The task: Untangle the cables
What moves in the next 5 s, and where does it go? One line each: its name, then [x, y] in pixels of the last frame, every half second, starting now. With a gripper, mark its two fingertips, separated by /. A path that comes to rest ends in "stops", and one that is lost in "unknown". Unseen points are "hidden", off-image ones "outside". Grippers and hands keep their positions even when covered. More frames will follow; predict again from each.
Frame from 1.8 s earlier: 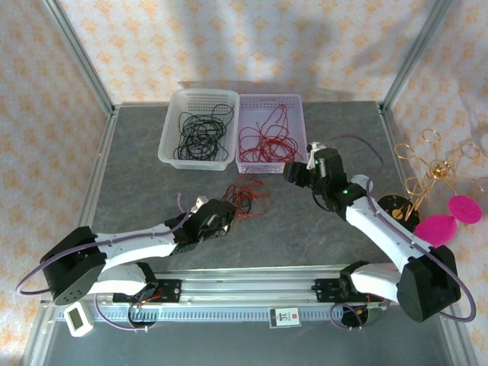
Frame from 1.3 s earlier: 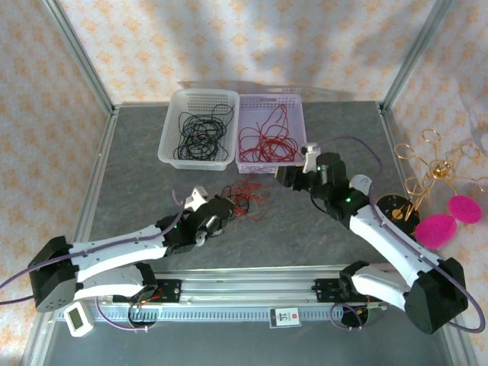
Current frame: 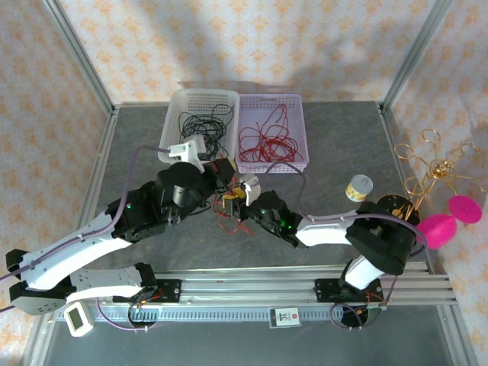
long red cable: [229, 192] [223, 172] [210, 146] [205, 144] [200, 142] [215, 150] [227, 153] [242, 127] [251, 114] [253, 128] [254, 136]
short black cable: [230, 202] [226, 192] [235, 201] [233, 204] [231, 207] stops
robot's left gripper: [231, 161]/[231, 160] [222, 134]/[222, 133] [191, 84]/[191, 84] [171, 64]/[172, 64] [176, 65]/[177, 64] [210, 85]/[210, 85] [217, 98]/[217, 98] [203, 113]/[231, 110] [199, 155]/[221, 154] [199, 178]/[217, 176] [199, 182]/[217, 179]
robot's right gripper: [225, 196]/[233, 191] [223, 188]/[231, 186] [226, 199]/[237, 197] [230, 200]/[242, 198] [233, 188]/[249, 179] [222, 139]/[239, 121] [221, 124]/[222, 122] [250, 78]/[250, 78] [277, 23]/[277, 23] [273, 69]/[273, 69] [275, 118]/[276, 118]

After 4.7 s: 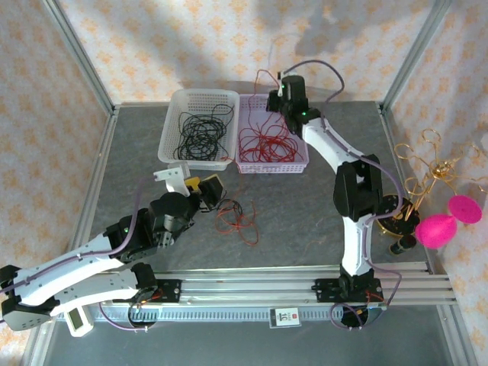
long red cable: [253, 135] [255, 137] [256, 140] [258, 143] [259, 142] [260, 141] [260, 140] [258, 140] [256, 141] [251, 147] [251, 148]
robot's left gripper: [198, 178]/[216, 176] [202, 185]/[220, 183] [205, 188]/[224, 186] [204, 188]/[221, 185] [200, 196]/[215, 193] [208, 197]/[221, 195] [212, 197]/[226, 196] stops
robot's right gripper: [274, 94]/[274, 94] [272, 119]/[273, 119] [268, 119]/[278, 119] [277, 100]/[289, 100] [244, 178]/[255, 176] [255, 160]/[267, 159] [305, 99]/[318, 103] [302, 107]/[304, 107] [285, 108]/[285, 108] [270, 129]/[272, 130] [273, 121]/[284, 121]

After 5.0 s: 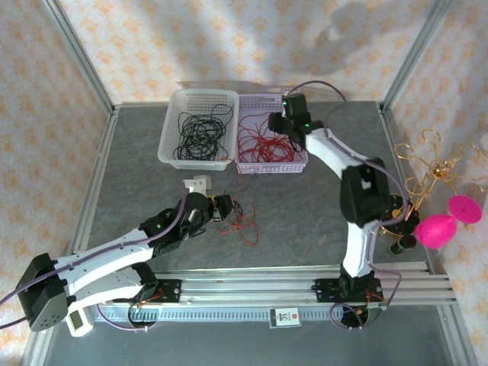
long red cable: [251, 148] [254, 147] [254, 147] [254, 144] [252, 138] [248, 128] [257, 123] [266, 123] [265, 134] stops
short red cable: [238, 223] [238, 223] [238, 223] [241, 218] [247, 209] [254, 206] stops
short black cable: [231, 207] [231, 207] [231, 207] [235, 206] [241, 203] stops
robot's left gripper: [215, 197]/[229, 196] [217, 197]/[230, 196] [208, 200]/[221, 199] [200, 196]/[214, 195] [230, 176]/[245, 185] [233, 181]/[249, 188] [233, 188]/[246, 191] [227, 197]/[240, 199] [225, 200]/[238, 203] [224, 201]/[237, 204] [221, 202]/[235, 204]
robot's right gripper: [273, 121]/[284, 122] [248, 177]/[264, 174] [233, 186]/[245, 184] [236, 171]/[237, 171] [238, 148]/[238, 148] [239, 121]/[239, 121] [269, 76]/[269, 76] [271, 94]/[271, 94] [263, 121]/[263, 121] [256, 125]/[263, 128] [260, 122]/[270, 124]

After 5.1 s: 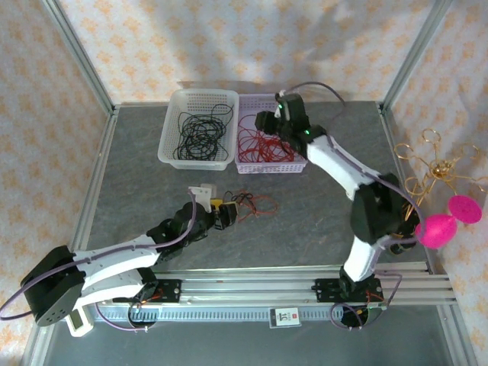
short red cable: [255, 205] [255, 205] [255, 205] [255, 205] [254, 205] [238, 210] [229, 205] [221, 202] [222, 197] stops
black cable: [231, 210] [231, 210] [231, 210] [231, 210] [231, 204] [224, 192] [215, 176] [192, 151] [191, 139] [195, 128] [201, 136]
short black cable: [242, 201] [242, 201] [242, 201] [242, 201] [243, 201] [234, 198] [226, 193] [231, 190] stops
robot's left gripper: [222, 201]/[235, 203] [217, 204]/[229, 204] [214, 199]/[226, 199] [220, 199]/[224, 199] [222, 182]/[222, 182] [213, 162]/[213, 162] [210, 147]/[210, 147] [182, 109]/[182, 109] [158, 70]/[158, 70] [174, 73]/[175, 73] [202, 112]/[202, 112]
robot's right gripper: [259, 119]/[269, 121] [266, 186]/[273, 186] [267, 187]/[274, 187] [268, 187]/[274, 187] [263, 183]/[270, 181] [237, 203]/[241, 190] [220, 187]/[225, 177] [219, 195]/[222, 192] [226, 195]/[231, 191] [245, 193]/[253, 188] [255, 195]/[263, 191]

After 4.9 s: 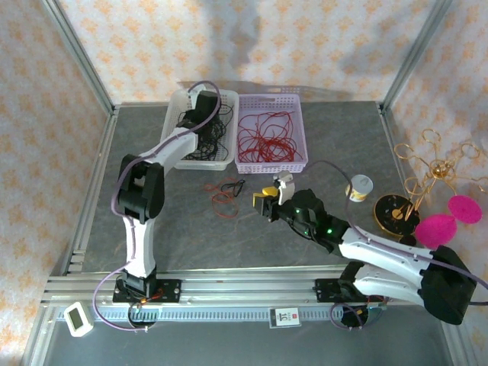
short black cable: [233, 188] [233, 188] [233, 188] [231, 188] [230, 185] [230, 179] [230, 172] [234, 170] [240, 169] [238, 169] [232, 171]
robot's left gripper: [200, 108]/[201, 108] [196, 128]/[206, 125] [176, 109]/[194, 104] [178, 164]/[193, 161] [192, 181]/[205, 180] [215, 174]/[227, 177] [221, 178]/[229, 180] [227, 179]/[227, 179] [221, 184]/[221, 184] [212, 181]/[212, 181] [214, 179]/[214, 179]
robot's right gripper: [255, 195]/[263, 191] [248, 199]/[258, 195] [231, 182]/[243, 182] [232, 183]/[240, 184] [240, 175]/[241, 175] [244, 168]/[244, 168] [242, 171]/[242, 171] [247, 166]/[249, 165] [275, 152]/[280, 152] [302, 146]/[309, 147] [267, 156]/[277, 153]

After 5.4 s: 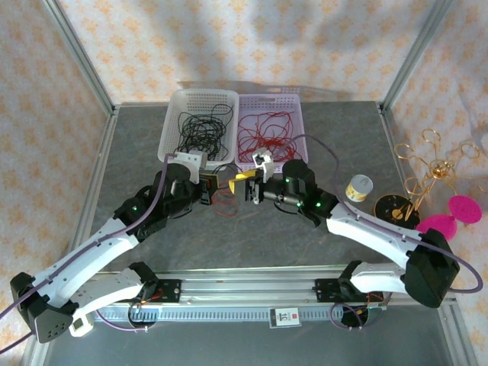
short red cable: [223, 197] [223, 197] [223, 197] [223, 197] [223, 197] [223, 197] [223, 197] [223, 197] [222, 197] [222, 190] [223, 181]
short black cable: [227, 172] [227, 171] [225, 170] [227, 166] [221, 148] [211, 134] [207, 135] [205, 139] stops
robot's left gripper: [216, 177]/[216, 177] [217, 178]/[217, 178] [217, 178]/[217, 178] [214, 169]/[215, 169] [206, 148]/[206, 148] [186, 124]/[187, 124] [193, 126]/[196, 125] [173, 135]/[189, 129] [170, 176]/[182, 171] [173, 179]/[186, 175] [199, 181]/[212, 180]
robot's right gripper: [230, 182]/[237, 177] [227, 173]/[232, 171] [228, 176]/[234, 174] [236, 183]/[240, 183] [245, 192]/[249, 192] [261, 186]/[268, 187] [260, 198]/[268, 197] [238, 203]/[247, 200] [228, 205]/[234, 201] [233, 200]/[233, 200] [240, 177]/[240, 177]

